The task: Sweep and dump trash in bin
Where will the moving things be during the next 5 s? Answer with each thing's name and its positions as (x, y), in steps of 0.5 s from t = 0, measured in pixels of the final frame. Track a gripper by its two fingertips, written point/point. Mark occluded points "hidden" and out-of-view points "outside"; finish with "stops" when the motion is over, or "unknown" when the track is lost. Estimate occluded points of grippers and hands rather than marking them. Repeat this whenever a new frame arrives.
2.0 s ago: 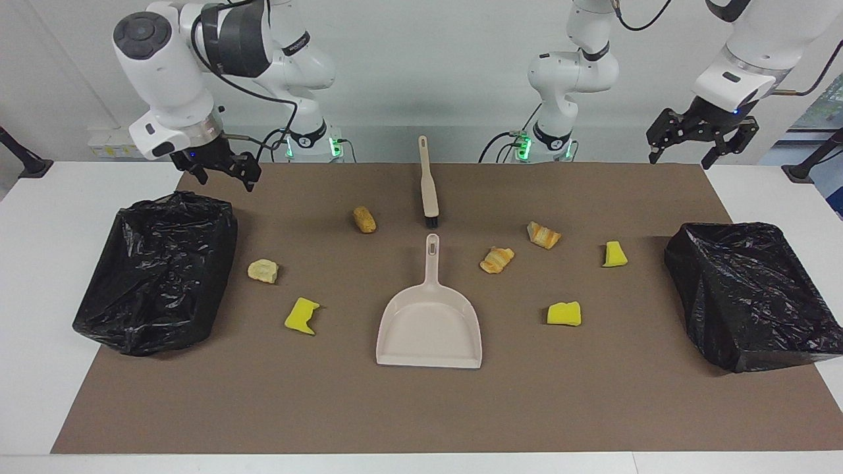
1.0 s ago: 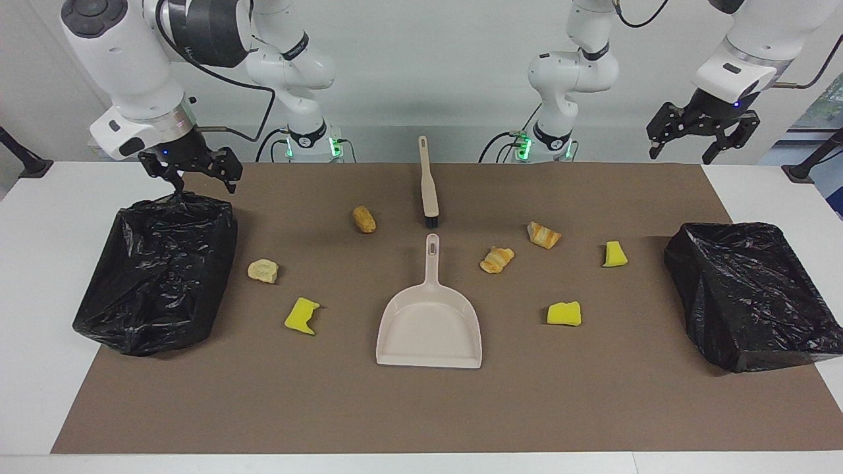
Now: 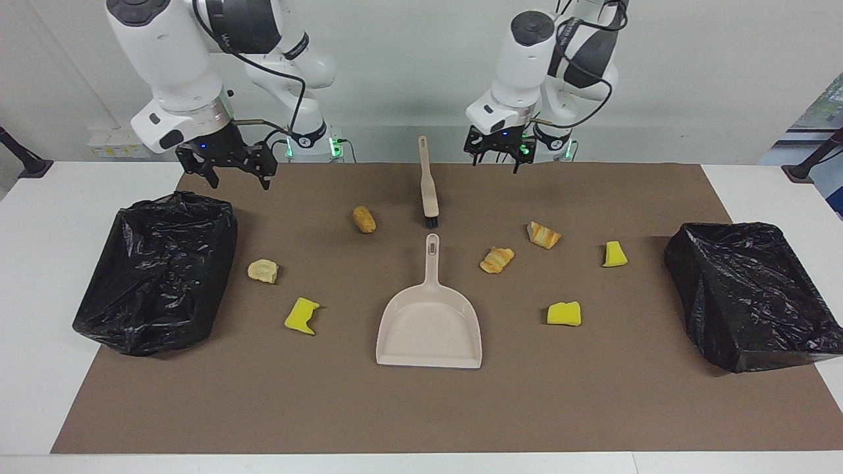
beige dustpan: (429, 317) (429, 317) (429, 317) (429, 317) (433, 316) (441, 312) (440, 300) (421, 266) (417, 261) (412, 256) (404, 255)
beige hand brush: (428, 184) (428, 184) (428, 184) hidden hidden (501, 182) (559, 197) (638, 219) (620, 222) (601, 225) (562, 227)
small yellow sponge wedge: (614, 254) (614, 254) (614, 254) (614, 254) (614, 254) (614, 254) (614, 254) (614, 254) (607, 255) (601, 255) (553, 259)
robot's left gripper: (474, 164)/(511, 171) (420, 153)/(451, 158) (408, 155)/(437, 159) (415, 158)/(430, 159) (451, 144)/(459, 145) (505, 146)/(514, 146) (567, 169)/(576, 167) (609, 190)/(617, 186) (588, 194)/(596, 191) (544, 190)/(553, 188) (538, 200)/(547, 199)
robot's right gripper: (220, 185)/(267, 186) (304, 203)/(347, 205) (375, 248)/(414, 253) (412, 260)/(448, 267) (420, 269)/(440, 272) (424, 265)/(436, 264) (398, 257)/(408, 250) (375, 247)/(380, 237) (373, 245)/(375, 234) (361, 246)/(363, 236) (357, 248)/(359, 237)

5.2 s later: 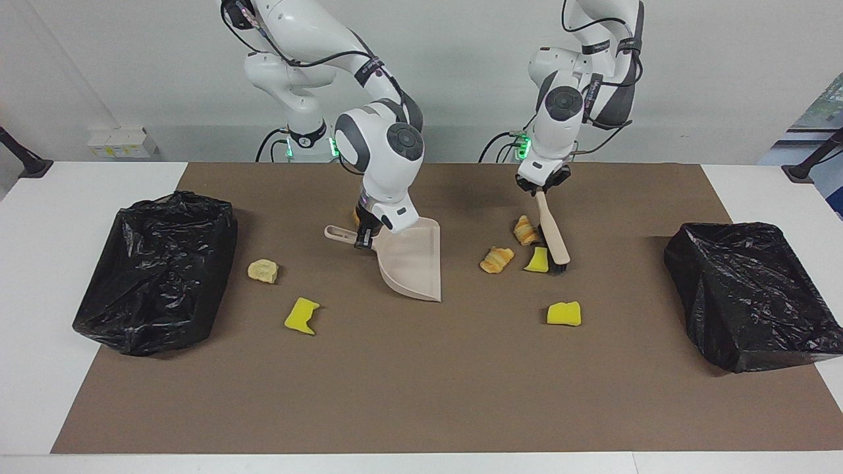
beige hand brush: (549, 228) (593, 283) (600, 317) (600, 329) (591, 307) (564, 275) (526, 250) (536, 241) (556, 226) (532, 239) (503, 252)
striped croissant piece: (497, 259) (497, 259) (497, 259) (497, 259) (497, 259) (491, 258) (479, 254) (479, 254) (479, 254) (477, 255) (464, 254)
striped bread piece: (526, 232) (527, 232) (527, 232) (527, 232) (527, 232) (526, 231) (526, 230) (526, 230) (525, 232) (518, 233) (506, 237)
small yellow sponge wedge: (537, 261) (537, 267) (537, 267) (537, 267) (537, 267) (528, 262) (508, 252) (508, 252) (508, 252) (505, 254) (488, 259)
yellow sponge block: (564, 313) (565, 328) (564, 327) (563, 324) (554, 311) (526, 286) (490, 270) (490, 270) (490, 270) (489, 272) (478, 280)
robot's left gripper: (556, 212)/(566, 212) (601, 248)/(612, 251) (621, 290)/(632, 297) (627, 304)/(637, 311) (614, 270)/(622, 277) (576, 227)/(584, 233) (529, 216)/(538, 218) (530, 194)/(540, 193) (536, 193)/(544, 189) (506, 210)/(514, 206) (487, 221)/(497, 220)

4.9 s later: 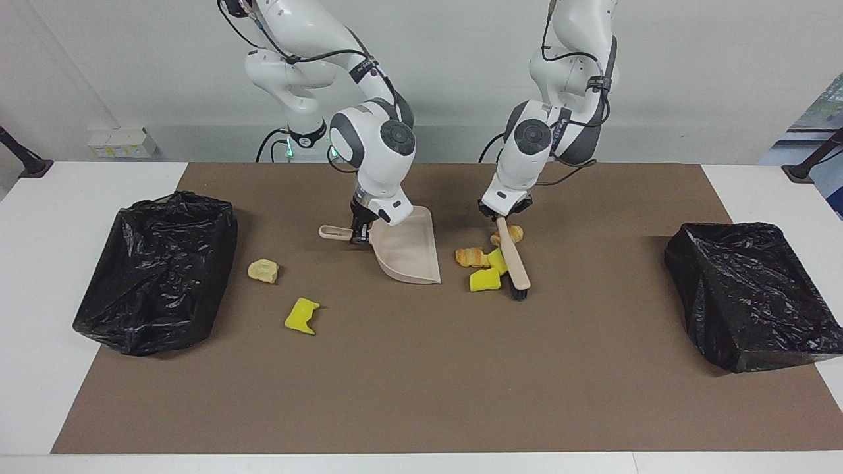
beige hand brush: (511, 254) (481, 247) (439, 226) (477, 211) (512, 210) (495, 220) (460, 214) (471, 215) (473, 218) (443, 214) (436, 210)
striped croissant piece: (472, 257) (442, 247) (420, 223) (427, 222) (429, 222) (429, 222) (427, 222) (429, 221) (426, 221) (416, 221) (412, 221)
striped bread piece: (507, 236) (503, 239) (502, 240) (502, 240) (509, 240) (489, 249) (469, 256) (465, 258) (456, 257) (424, 253) (413, 251)
small yellow sponge wedge: (497, 259) (461, 256) (422, 239) (452, 237) (461, 237) (461, 237) (446, 235) (445, 238) (437, 239) (405, 239) (393, 238)
yellow sponge block: (485, 279) (459, 284) (420, 269) (407, 265) (406, 265) (406, 265) (406, 265) (406, 265) (405, 264) stops
robot's left gripper: (493, 220)/(502, 219) (456, 207)/(466, 208) (433, 180)/(442, 182) (464, 168)/(474, 167) (495, 174)/(504, 171) (481, 194)/(489, 192) (438, 184)/(447, 184) (466, 187)/(475, 186) (475, 199)/(484, 200) (430, 181)/(438, 182) (438, 165)/(447, 166)

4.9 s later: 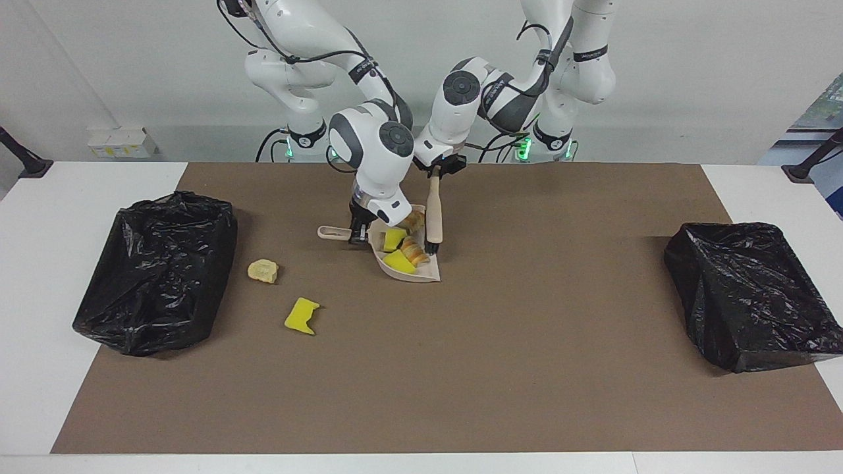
beige dustpan: (395, 242) (393, 242) (323, 237) (229, 235) (152, 227) (106, 238) (110, 245) (107, 229) (110, 221) (118, 223) (196, 246)
beige hand brush: (433, 212) (459, 196) (451, 171) stops
striped croissant piece: (412, 221) (407, 220) (350, 214) (265, 212) (191, 206) (149, 219) (163, 231) (191, 226) (207, 224) stops
striped bread piece: (414, 252) (411, 250) (348, 246) (250, 246) (169, 238) (133, 249) (162, 263) (182, 271) (194, 275) stops
small yellow sponge wedge: (394, 238) (389, 238) (324, 233) (231, 230) (153, 220) (111, 229) (132, 241) (168, 246) (188, 249) stops
yellow sponge block: (399, 262) (395, 262) (325, 259) (223, 258) (139, 248) (99, 259) (128, 270) (151, 261) (165, 255) stops
robot's left gripper: (435, 168)/(444, 169) (452, 153)/(461, 153) (442, 143)/(450, 143) (440, 150)/(454, 149) (444, 161)/(474, 159) (504, 176)/(541, 178) (578, 156)/(621, 161) (605, 145)/(652, 151) (612, 143)/(660, 149) (619, 146)/(667, 152) (624, 145)/(672, 151)
robot's right gripper: (350, 244)/(350, 234) (340, 240)/(339, 230) (272, 238)/(274, 226) (164, 233)/(170, 221) (75, 211)/(83, 200) (24, 221)/(32, 210) (35, 222)/(44, 211) (22, 198)/(29, 186) (26, 198)/(33, 186) (65, 212)/(72, 200) (139, 229)/(148, 218)

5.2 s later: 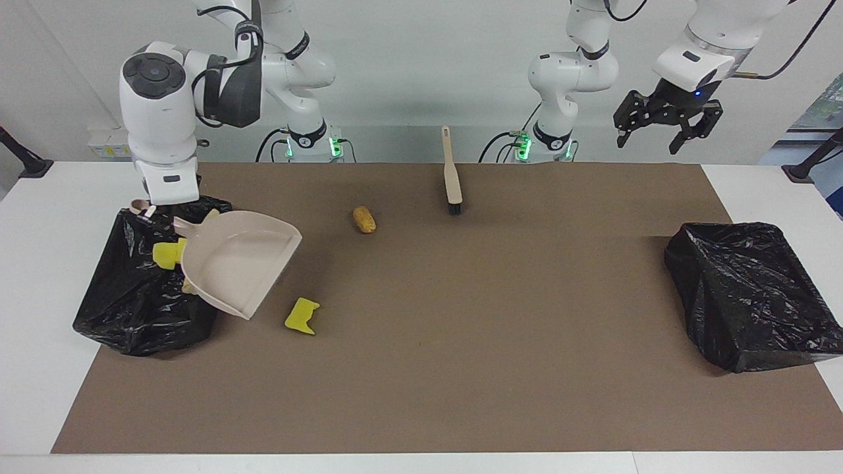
beige dustpan: (232, 257) (247, 261) (366, 280) (425, 279) (448, 280) (459, 280) stops
robot's right gripper: (168, 231)/(178, 220) (256, 232)/(268, 225) (346, 233)/(359, 230) (415, 235)/(428, 235) (456, 236)/(468, 236) (450, 236)/(462, 236) (447, 236)/(464, 235) (443, 205)/(477, 204) (438, 168)/(470, 169) (429, 156)/(459, 156) (431, 159)/(449, 158)

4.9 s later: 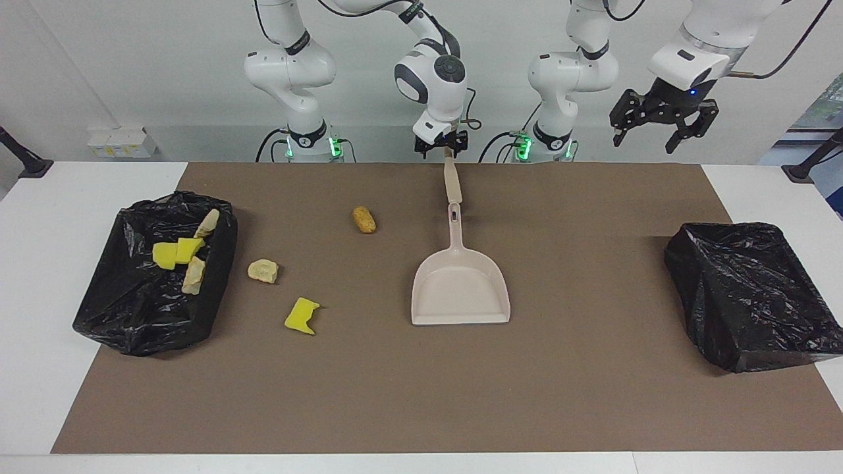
beige dustpan: (460, 279) (460, 279) (460, 279) (460, 279) (460, 279) (460, 279) (454, 274) (457, 251) (455, 235) (473, 256) (473, 258)
beige hand brush: (452, 174) (445, 175) (445, 175) (353, 191) (278, 222) (243, 242) (237, 252) (252, 262) (294, 262) (340, 255) (308, 282)
pale bread chunk: (263, 271) (263, 271) (263, 271) (263, 271) (263, 271) (263, 271) (263, 271) (269, 273) (309, 276) (362, 268) (364, 268)
robot's left gripper: (617, 145)/(666, 152) (551, 203)/(595, 209) (473, 231)/(511, 235) (449, 239)/(484, 242) (436, 231)/(470, 234) (445, 234)/(465, 235) (472, 221)/(482, 225) (488, 199)/(496, 206) (505, 214)/(511, 223) (518, 232)/(523, 241) (518, 233)/(523, 242)
robot's right gripper: (427, 159)/(452, 157) (439, 158)/(447, 157) (409, 154)/(418, 155) (346, 165)/(355, 165) (270, 191)/(281, 191) (240, 213)/(251, 213) (238, 227)/(248, 228) (274, 238)/(284, 238) (317, 230)/(326, 230) (334, 223)/(343, 221) (283, 263)/(293, 262)

